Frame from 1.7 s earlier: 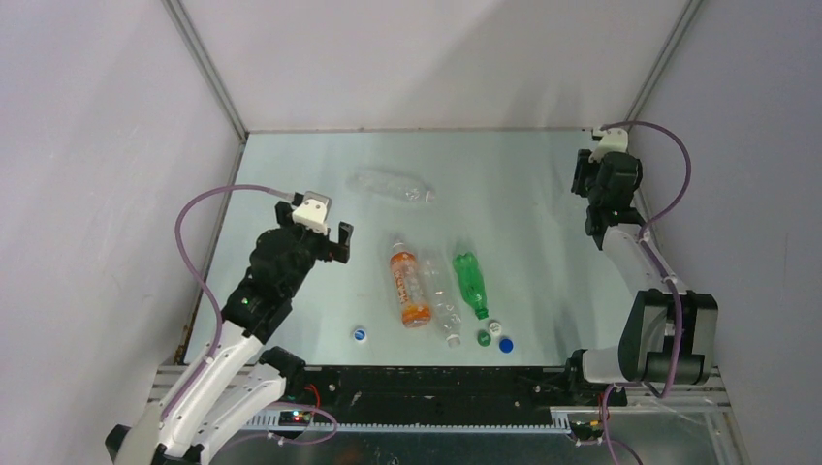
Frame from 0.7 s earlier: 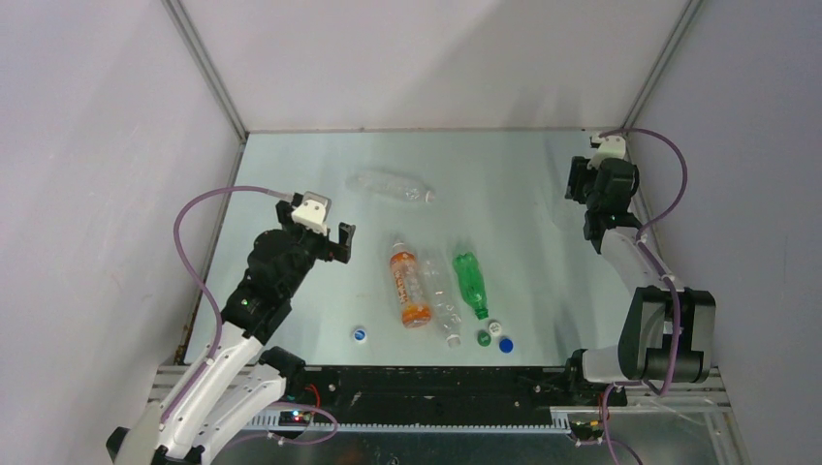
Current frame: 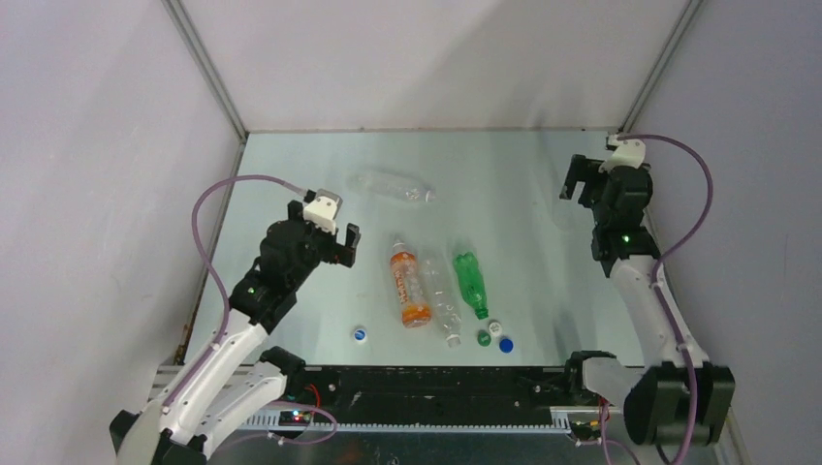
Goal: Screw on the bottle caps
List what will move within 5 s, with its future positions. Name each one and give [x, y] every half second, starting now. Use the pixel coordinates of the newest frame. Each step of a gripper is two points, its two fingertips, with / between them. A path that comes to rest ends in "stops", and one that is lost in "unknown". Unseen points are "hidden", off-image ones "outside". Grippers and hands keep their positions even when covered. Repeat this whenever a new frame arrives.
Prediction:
robot's left gripper: [321, 218]/[358, 233] [302, 233]/[341, 242] [304, 252]/[341, 264] [302, 245]/[340, 253] [307, 251]/[345, 258] [327, 261]/[362, 265] [374, 277]/[407, 273] [391, 285]/[421, 278] [394, 290]/[420, 283] [393, 292]/[417, 286] [393, 290]/[413, 286]
robot's right gripper: [572, 174]/[614, 180] [557, 203]/[596, 205] [497, 259]/[531, 256] [459, 316]/[491, 307] [445, 329]/[474, 320] [445, 327]/[473, 319] [475, 317]/[505, 314] [487, 315]/[518, 313] [486, 315]/[517, 312] [484, 321]/[514, 318] [487, 329]/[509, 326]

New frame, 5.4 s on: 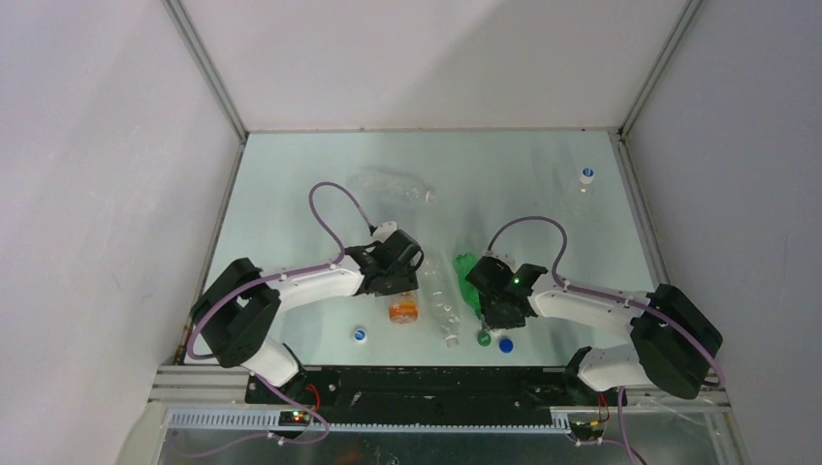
orange-labelled bottle: [401, 279] [399, 278] [394, 266] [385, 240] [368, 227] [365, 224] [369, 227] [376, 233] [391, 241] [407, 249] [411, 253]
white bottle cap: [495, 328] [495, 328] [495, 327] [495, 320] [495, 317] [495, 317] [495, 317] [495, 317] [494, 293] [493, 268] [490, 257]
robot's left gripper: [394, 287]/[413, 283] [392, 288]/[411, 284] [389, 275]/[408, 271] [377, 244]/[397, 243] [360, 225]/[381, 231] [354, 223]/[375, 234] [359, 226]/[379, 239] [366, 229]/[383, 244] [387, 239]/[400, 258] [400, 242]/[408, 263] [411, 242]/[416, 264]
robot's right gripper: [489, 327]/[505, 325] [489, 326]/[499, 325] [489, 325]/[499, 325] [490, 315]/[500, 315] [489, 312]/[504, 312] [491, 315]/[511, 316] [490, 318]/[505, 318] [490, 316]/[501, 316] [488, 292]/[498, 291] [491, 265]/[499, 260] [492, 256]/[497, 246]

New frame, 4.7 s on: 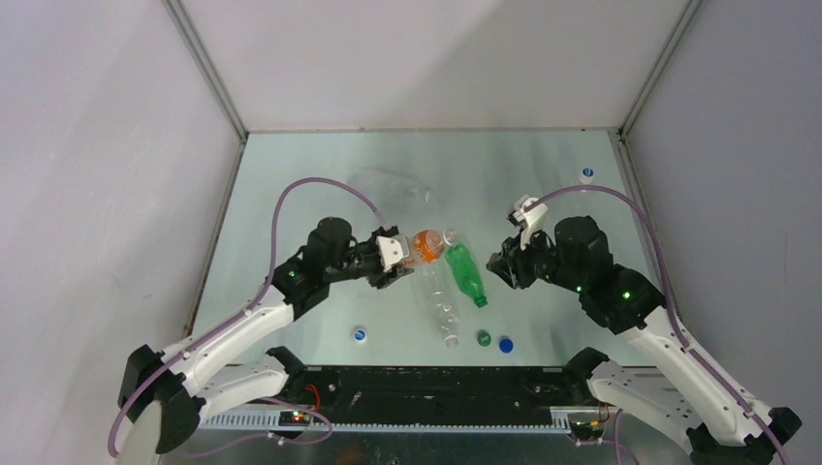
orange-labelled bottle: [411, 252] [411, 254] [413, 258] [417, 266] [413, 269] [408, 272] [402, 275] [407, 271] [417, 265] stops
white bottle cap: [493, 261] [487, 254] [481, 253] [475, 256] [469, 260] [464, 265] [458, 269] [457, 266] [458, 259] [458, 253] [459, 253]
robot's left gripper: [407, 247]/[413, 268] [413, 245]/[415, 268] [411, 252]/[411, 275] [412, 260]/[410, 284] [413, 259]/[411, 283] [410, 265]/[406, 288] [405, 269]/[402, 292] [408, 263]/[408, 287] [413, 252]/[417, 275] [416, 246]/[422, 268] [419, 248]/[428, 268]
robot's right gripper: [489, 263]/[497, 256] [487, 254]/[491, 243] [478, 257]/[479, 243] [475, 262]/[476, 248] [468, 268]/[468, 255] [463, 272]/[462, 258] [460, 276]/[458, 262] [458, 272]/[458, 260] [458, 264]/[462, 255] [458, 254]/[466, 250] [460, 248]/[471, 248]

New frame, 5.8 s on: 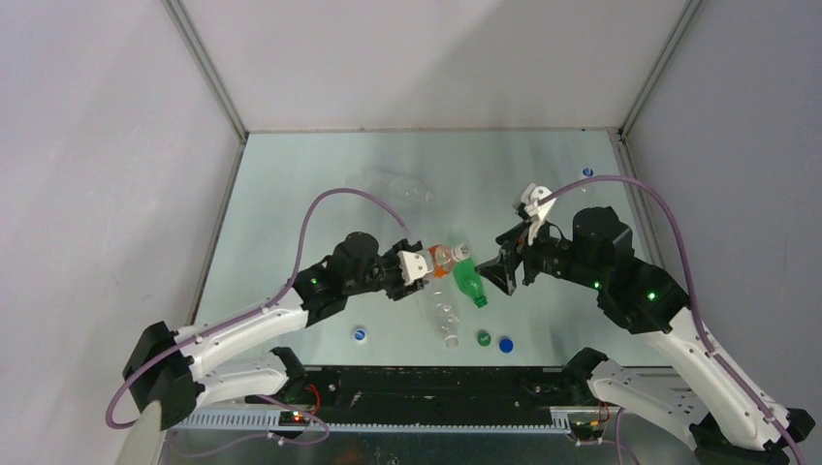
white bottle cap: [462, 252] [470, 261] [477, 270] [474, 264] [469, 249] [467, 241] [468, 242] [480, 252] [481, 255] [477, 260] [474, 264]
robot's left gripper: [422, 260]/[428, 281] [432, 271]/[433, 294] [433, 275]/[434, 297] [431, 269]/[433, 291] [426, 247]/[434, 268] [426, 242]/[437, 262] [428, 255]/[435, 276] [438, 263]/[443, 285] [439, 265]/[444, 287] stops
robot's right gripper: [475, 267]/[494, 241] [476, 281]/[482, 254] [473, 278]/[476, 258] [473, 267]/[474, 262] [469, 249]/[474, 247] [466, 246]/[486, 241] [484, 257]/[501, 235] [479, 263]/[489, 238] [476, 259]/[482, 244] [475, 261]/[478, 251] [471, 266]/[474, 258]

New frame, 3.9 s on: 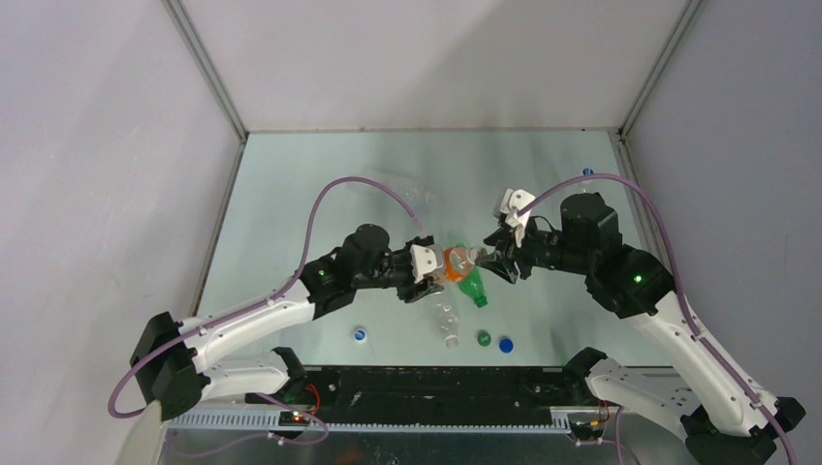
robot's left gripper: [439, 265]/[443, 287] [438, 265]/[441, 287] [434, 267]/[437, 289] [436, 270]/[440, 293] [443, 269]/[448, 291] [453, 258]/[460, 280] [449, 262]/[455, 283] [451, 272]/[454, 295] stops
robot's right gripper: [476, 260]/[483, 242] [476, 260]/[479, 250] [471, 266]/[474, 258] [470, 266]/[473, 257] [468, 265]/[473, 254] [466, 267]/[479, 243] [487, 269]/[499, 235] [486, 260]/[494, 230] [482, 265]/[487, 240] [483, 262]/[485, 249] [483, 259]/[485, 247]

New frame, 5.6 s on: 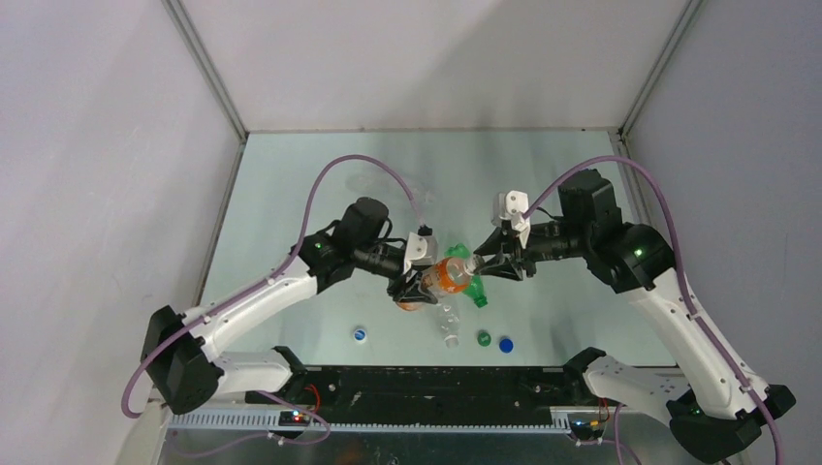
orange-labelled bottle: [437, 281] [438, 278] [440, 269] [442, 260] [443, 253] [441, 250] [439, 249] [434, 247] [429, 245] [437, 263] [440, 268]
white bottle cap: [477, 262] [471, 253] [471, 247] [471, 241] [471, 235] [468, 232] [464, 227] [460, 222] [455, 217] [470, 243] [476, 252]
robot's left gripper: [441, 279]/[438, 301] [440, 273]/[441, 295] [446, 262]/[450, 283] [443, 252]/[451, 273] [442, 243]/[453, 263] [435, 243]/[447, 262] [432, 241]/[445, 259] [435, 238]/[449, 256] [424, 241]/[438, 257] [436, 259]/[442, 280] [438, 266]/[442, 288]
robot's right gripper: [474, 269]/[473, 256] [467, 261]/[469, 249] [467, 246]/[472, 235] [469, 240]/[475, 232] [469, 233]/[478, 228] [466, 230]/[475, 227] [464, 227]/[474, 226] [452, 236]/[479, 232] [479, 244]/[503, 227] [477, 256]/[484, 230] [474, 265]/[476, 242]

